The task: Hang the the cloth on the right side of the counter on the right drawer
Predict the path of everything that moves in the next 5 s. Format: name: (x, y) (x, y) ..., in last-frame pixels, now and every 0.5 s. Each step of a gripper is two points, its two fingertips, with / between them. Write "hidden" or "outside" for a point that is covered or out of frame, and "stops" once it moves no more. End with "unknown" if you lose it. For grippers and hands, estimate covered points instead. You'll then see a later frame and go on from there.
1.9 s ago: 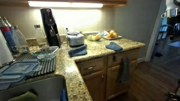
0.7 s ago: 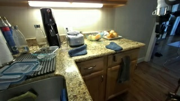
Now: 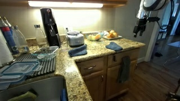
blue cloth oven mitt: (114, 47) (114, 47) (114, 47) (114, 47) (114, 47) (114, 47) (114, 47) (114, 47) (114, 46) (116, 46) (121, 47)
gripper: (140, 36)/(135, 37) (137, 37)/(132, 38) (134, 39)/(129, 40) (128, 42)/(122, 42) (123, 42)/(117, 42) (119, 42)/(114, 43) (117, 43)/(112, 44) (115, 44)/(113, 45) (113, 44)/(113, 44) (114, 41)/(113, 41) (118, 39)/(117, 39)

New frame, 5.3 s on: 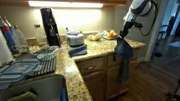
blue cloth oven mitt: (124, 49) (125, 50) (126, 51) (128, 54) (133, 60) (131, 65) (131, 68) (130, 70) (127, 72) (124, 73) (123, 73)
gripper: (121, 40)/(120, 40) (122, 42)/(122, 42) (122, 42)/(122, 43) (125, 45)/(124, 45) (129, 51)/(128, 51) (128, 56)/(127, 56) (127, 58)/(126, 58) (126, 61)/(126, 61) (124, 64)/(123, 64) (122, 65)/(121, 65) (119, 65)/(118, 65)

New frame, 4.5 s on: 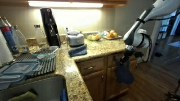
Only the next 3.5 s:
blue cloth oven mitt: (124, 73) (123, 73) (122, 73) (122, 74) (121, 75) (114, 74) stops
gripper: (122, 65)/(121, 65) (119, 65)/(118, 65) (120, 66)/(119, 66) (120, 65)/(120, 65) (121, 67)/(120, 68) (121, 67)/(119, 68) (126, 67)/(122, 69) (129, 63)/(125, 66)

